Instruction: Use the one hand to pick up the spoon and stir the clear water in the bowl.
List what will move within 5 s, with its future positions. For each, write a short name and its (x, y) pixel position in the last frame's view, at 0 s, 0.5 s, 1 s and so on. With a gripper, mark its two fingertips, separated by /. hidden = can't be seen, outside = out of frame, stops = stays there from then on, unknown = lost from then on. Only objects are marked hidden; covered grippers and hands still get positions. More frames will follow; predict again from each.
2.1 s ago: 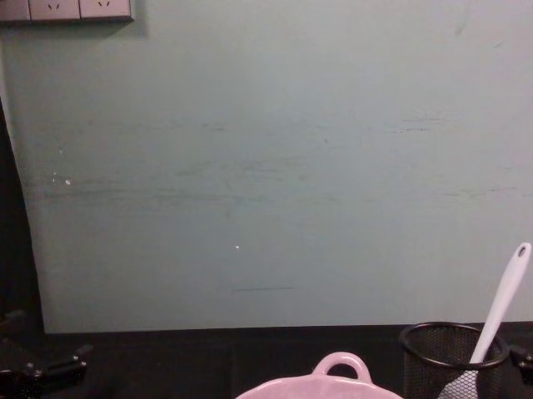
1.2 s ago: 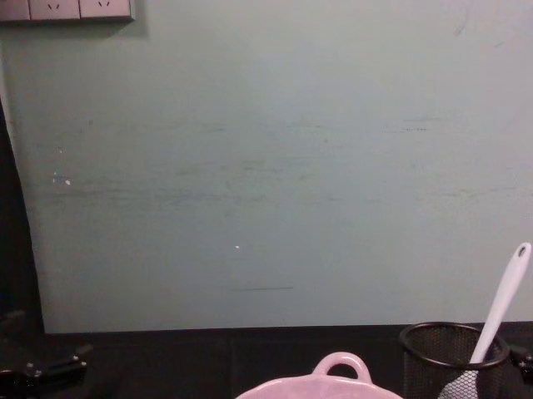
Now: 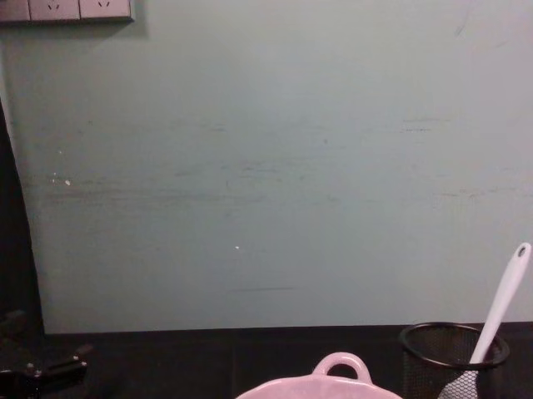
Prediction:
white silicone spatula: (486, 341) (486, 341) (486, 341) (486, 341) (486, 341) (486, 341) (486, 339) (486, 337) (472, 279) (446, 201) (382, 175)
robot's right gripper: outside (516, 289)/outside (489, 283)/outside (480, 277)/(526, 304) (482, 277)/(528, 303) (489, 282)/(518, 299) (502, 288)/(511, 294) (505, 289)/(511, 292) (485, 214)/(492, 215) (456, 136)/(462, 135) (382, 101)/(388, 101)

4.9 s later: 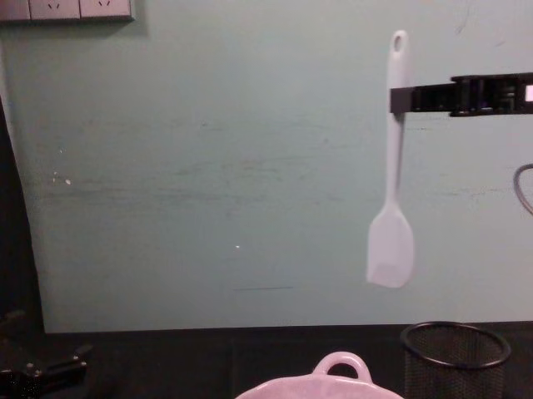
white silicone spatula: (393, 166) (336, 210) (310, 281) (301, 311) (292, 339) (289, 347) (289, 347) (290, 347) (278, 366) (258, 350) (307, 329)
robot's right gripper: (400, 101)/(406, 100) (339, 141)/(344, 141) (309, 219)/(314, 217) (301, 243)/(305, 240) (291, 271)/(295, 267) (288, 278)/(292, 274) (288, 278)/(292, 274) (288, 277)/(292, 273) (277, 291)/(281, 285) (252, 282)/(257, 277) (302, 264)/(306, 260)

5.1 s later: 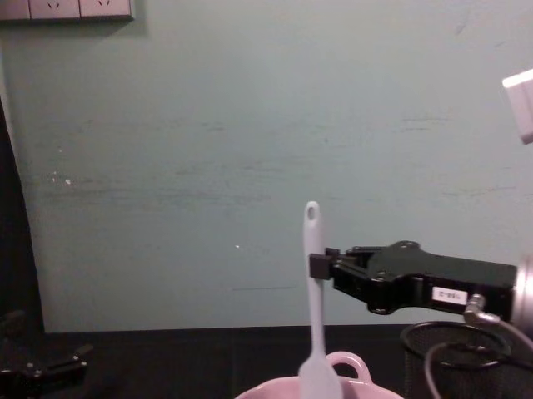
white silicone spatula: (317, 325) (328, 348) (335, 347) (340, 340) (337, 336) (296, 343) (273, 348) (323, 341) (327, 347) (261, 372) (305, 357)
robot's right gripper: (311, 263)/(316, 258) (336, 280)/(340, 275) (266, 293)/(271, 288) (283, 273)/(288, 269) (350, 273)/(355, 269) (306, 302)/(310, 296) (265, 278)/(270, 273) (322, 262)/(327, 258) (345, 280)/(349, 275) (261, 301)/(267, 296) (280, 274)/(285, 270)

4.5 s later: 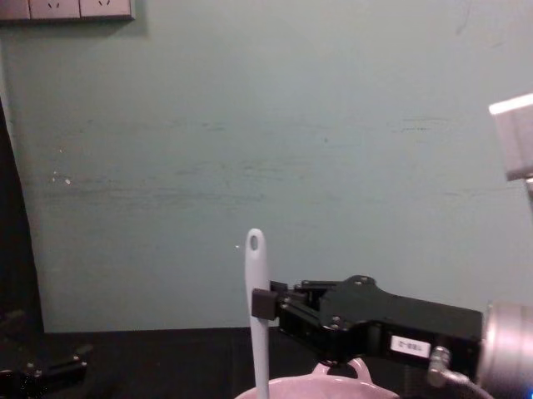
white silicone spatula: (261, 372) (305, 357) (349, 341) (356, 348) (292, 363) (275, 346) (332, 337) (327, 336) (303, 337) (278, 337) (336, 323)
robot's right gripper: (261, 301)/(267, 296) (280, 274)/(285, 270) (349, 272)/(354, 268) (358, 282)/(363, 277) (296, 298)/(301, 293) (255, 278)/(261, 274) (328, 272)/(335, 268) (350, 283)/(357, 279) (283, 297)/(289, 293) (272, 274)/(278, 270) (329, 260)/(335, 257)

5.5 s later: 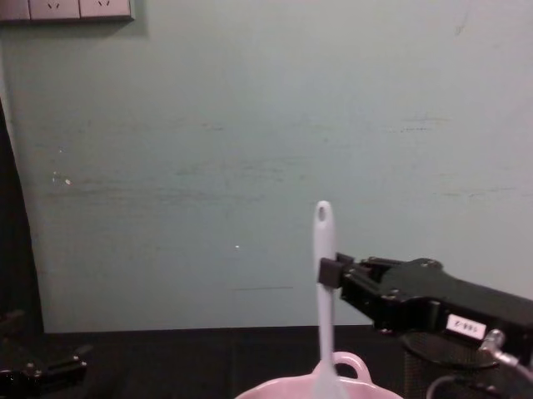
white silicone spatula: (326, 338) (260, 345) (284, 332) (341, 334) (309, 361) (285, 361) (267, 343) (310, 302) (366, 234) (406, 214) (434, 230)
robot's right gripper: (328, 267)/(334, 264) (259, 276)/(266, 272) (270, 268)/(277, 264) (330, 268)/(336, 264) (325, 292)/(331, 288) (253, 302)/(260, 298) (254, 275)/(260, 272) (304, 242)/(310, 239) (360, 161)/(366, 159) (444, 127)/(451, 126) (509, 149)/(515, 151)

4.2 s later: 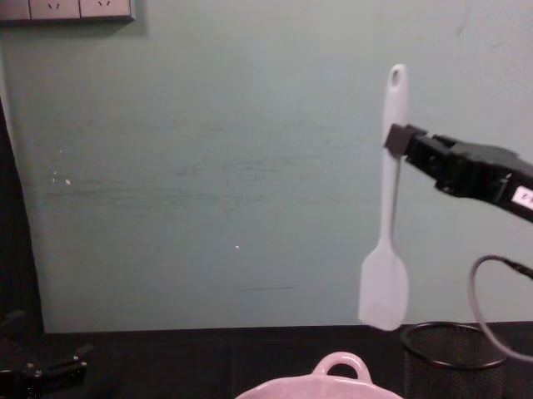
white silicone spatula: (389, 204) (417, 220) (445, 237) (468, 256) (466, 288) (464, 319) (472, 322) (480, 324) (481, 326) (484, 334) (490, 337)
robot's right gripper: (393, 136)/(400, 135) (482, 132)/(489, 132) (506, 162)/(512, 164) (483, 193)/(489, 195) (478, 231)/(484, 233) (478, 258)/(484, 260) (483, 272)/(490, 274) (497, 269)/(503, 271) (499, 272)/(506, 274) (491, 268)/(508, 275) (477, 263)/(518, 278)

